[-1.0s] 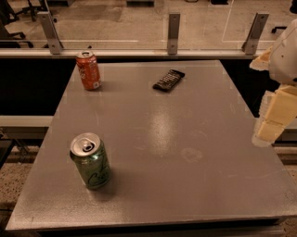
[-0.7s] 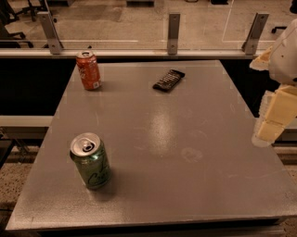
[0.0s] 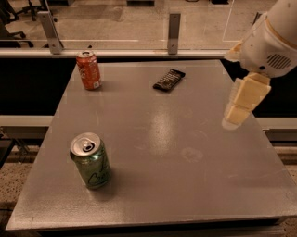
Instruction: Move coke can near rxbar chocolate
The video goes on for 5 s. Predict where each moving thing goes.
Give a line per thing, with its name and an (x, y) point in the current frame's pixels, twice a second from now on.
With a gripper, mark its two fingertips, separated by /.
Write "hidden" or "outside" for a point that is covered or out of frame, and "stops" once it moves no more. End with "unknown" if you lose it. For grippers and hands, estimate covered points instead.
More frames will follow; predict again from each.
robot gripper: (229, 125)/(226, 57) (190, 109)/(198, 52) (157, 98)/(170, 51) (131, 91)/(148, 50) (108, 87)/(125, 50) (92, 86)/(110, 50) (78, 81)/(97, 49) (71, 76)/(91, 49) (71, 74)/(91, 50) (76, 70)/(88, 58) (85, 68)/(95, 58)

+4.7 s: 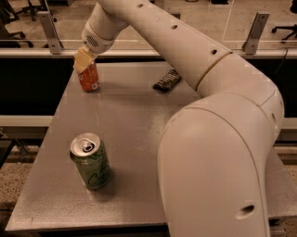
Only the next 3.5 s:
red coke can: (87, 72) (98, 69) (113, 66) (128, 63) (139, 62) (147, 64) (151, 65) (152, 66)
robot gripper: (77, 70)/(88, 60) (89, 67)/(99, 57) (104, 64)/(114, 54) (120, 61)/(129, 52) (132, 59)/(141, 50) (140, 61)/(149, 52) (144, 62)/(152, 53) (145, 63)/(154, 54)

